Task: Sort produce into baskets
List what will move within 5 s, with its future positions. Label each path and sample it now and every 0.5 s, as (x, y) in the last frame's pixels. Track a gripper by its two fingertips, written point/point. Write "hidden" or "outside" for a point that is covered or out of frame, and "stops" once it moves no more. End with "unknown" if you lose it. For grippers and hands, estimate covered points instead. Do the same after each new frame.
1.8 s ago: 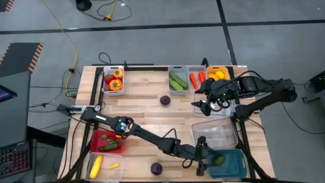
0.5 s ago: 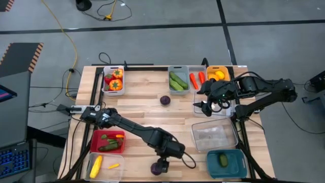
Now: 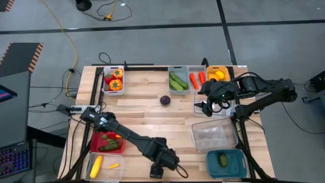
robot's left gripper: (162, 153)/(160, 169) (159, 156)/(158, 172) (158, 161)/(157, 177) (158, 161)/(158, 177) (157, 160)/(156, 173) (160, 158)/(159, 169) (195, 148)/(195, 160) (206, 132)/(208, 144) (206, 130)/(208, 142) (204, 132)/(204, 147) (178, 111)/(178, 128)

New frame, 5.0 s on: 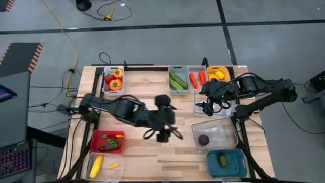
robot's left gripper: (178, 111)/(178, 128) (143, 106)/(149, 123) (146, 112)/(148, 127) (144, 106)/(144, 119) (128, 103)/(127, 116) (128, 108)/(126, 120) (128, 112)/(127, 115) (128, 110)/(128, 110) (126, 106)/(126, 106) stops
robot's right gripper: (195, 105)/(199, 94) (195, 105)/(199, 94) (195, 105)/(199, 94) (195, 105)/(199, 94) (184, 105)/(188, 95) (160, 108)/(165, 99) (157, 107)/(160, 97) (158, 104)/(159, 93) stops

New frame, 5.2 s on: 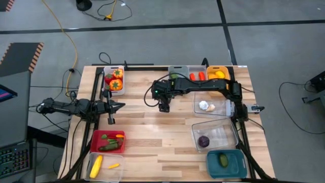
robot's right gripper: (159, 105)/(160, 93) (162, 105)/(163, 93) (167, 106)/(167, 96) (168, 107)/(168, 98) (171, 120)/(170, 110) (183, 136)/(184, 125) (209, 138)/(212, 127) (209, 140)/(212, 128) (206, 136)/(210, 124) (203, 137)/(206, 123) (191, 120)/(194, 107)

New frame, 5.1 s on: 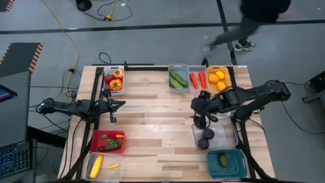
robot's right gripper: (190, 117)/(193, 105) (190, 110)/(191, 106) (192, 105)/(192, 105) (195, 105)/(195, 104) (201, 104)/(201, 103) (203, 105)/(203, 105) (201, 106)/(201, 105) stops

